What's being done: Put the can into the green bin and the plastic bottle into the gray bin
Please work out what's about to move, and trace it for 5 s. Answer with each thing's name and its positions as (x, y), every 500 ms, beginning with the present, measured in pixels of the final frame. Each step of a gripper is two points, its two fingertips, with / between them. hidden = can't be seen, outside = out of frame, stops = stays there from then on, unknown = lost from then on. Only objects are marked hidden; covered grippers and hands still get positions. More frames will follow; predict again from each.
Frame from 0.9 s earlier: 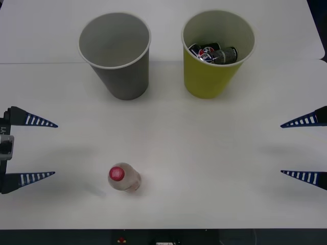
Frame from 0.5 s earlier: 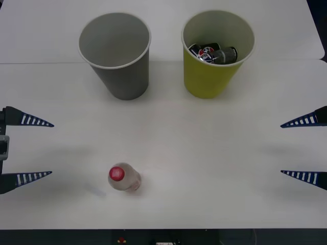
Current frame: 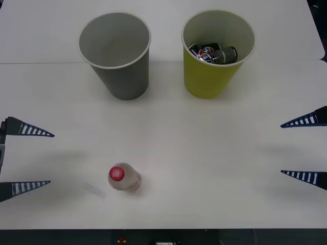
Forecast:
plastic bottle with red cap: (124, 178) (124, 178) (124, 178) (124, 178) (124, 178) (124, 178) (124, 178) (118, 170) (112, 163) (105, 154) (90, 135)
robot's left gripper: (48, 181)/(51, 139) (59, 187)/(63, 146) (69, 188)/(72, 148) (85, 192)/(89, 154) (106, 193)/(109, 155) (124, 194)/(127, 157) (130, 193)/(132, 163) (133, 179)/(133, 171) (129, 170)/(129, 163) (113, 163)/(113, 155) (99, 144)/(97, 137)

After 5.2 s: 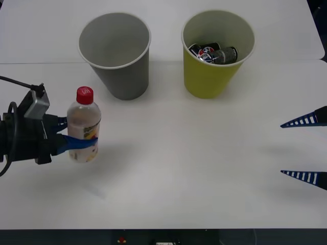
plastic bottle with red cap: (84, 128) (77, 92) (70, 57) (80, 24) (98, 11) (108, 15) (114, 32) (121, 49) (124, 57) stops
robot's left gripper: (93, 134)/(90, 128) (85, 110)/(80, 105) (78, 68)/(73, 62) (86, 29)/(81, 25) (103, 17)/(98, 13) (109, 19)/(103, 15) (121, 26)/(101, 8) (106, 41)/(92, 18) (80, 80)/(72, 48) (65, 122)/(62, 85) (59, 156)/(60, 116)

